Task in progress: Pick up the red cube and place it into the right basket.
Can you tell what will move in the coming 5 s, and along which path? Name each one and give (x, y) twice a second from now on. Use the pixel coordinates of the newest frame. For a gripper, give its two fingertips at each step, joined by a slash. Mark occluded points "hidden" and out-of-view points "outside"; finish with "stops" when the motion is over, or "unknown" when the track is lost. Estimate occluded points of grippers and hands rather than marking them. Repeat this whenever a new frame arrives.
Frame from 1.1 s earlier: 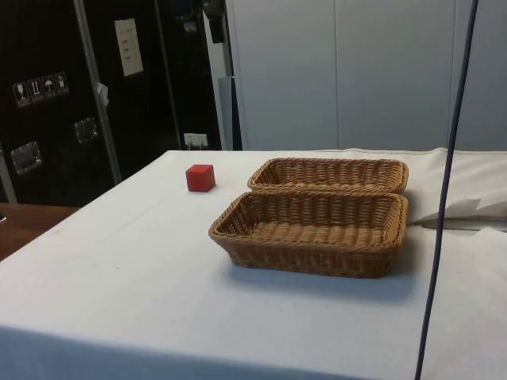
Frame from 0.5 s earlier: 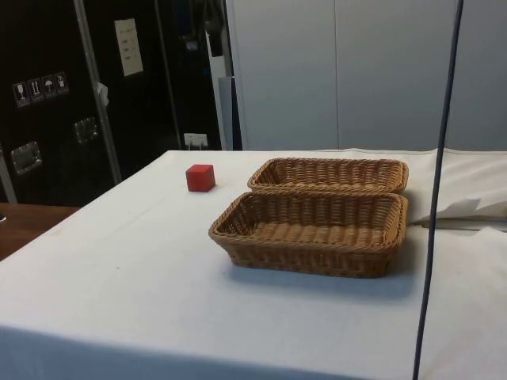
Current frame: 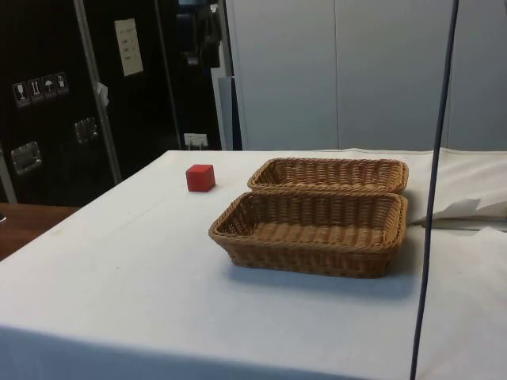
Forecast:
red cube: (200, 178) (200, 178) (200, 178) (200, 178) (200, 178) (200, 178) (200, 178) (199, 179) (200, 170) (204, 154) (209, 137)
robot gripper: (194, 81)/(214, 66) (196, 95)/(213, 80) (196, 117)/(212, 103) (194, 137)/(212, 123) (191, 155)/(210, 141) (189, 169)/(208, 156) (188, 180)/(208, 166) (191, 184)/(206, 171) (195, 175)/(206, 164) (199, 159)/(210, 149) (205, 142)/(215, 132)

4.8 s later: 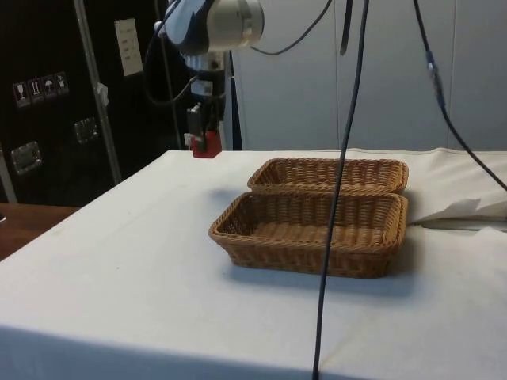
red cube: (206, 144) (214, 127) (223, 115) (238, 115) (255, 120) (275, 133) (299, 155) (324, 169) (337, 175) (341, 177) (341, 177)
robot gripper: (201, 150)/(212, 139) (210, 132)/(219, 122) (220, 119)/(229, 110) (235, 119)/(243, 109) (252, 125)/(260, 115) (272, 138)/(279, 127) (297, 161)/(302, 149) (323, 176)/(326, 163) (331, 180)/(334, 164) (330, 179)/(334, 162) (311, 168)/(318, 152)

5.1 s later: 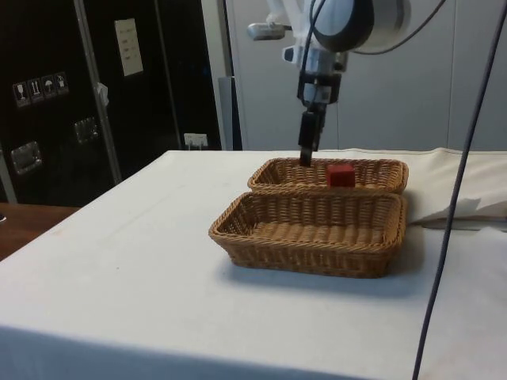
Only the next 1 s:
robot gripper: (305, 165)/(314, 150) (275, 154)/(286, 140) (242, 144)/(256, 131)

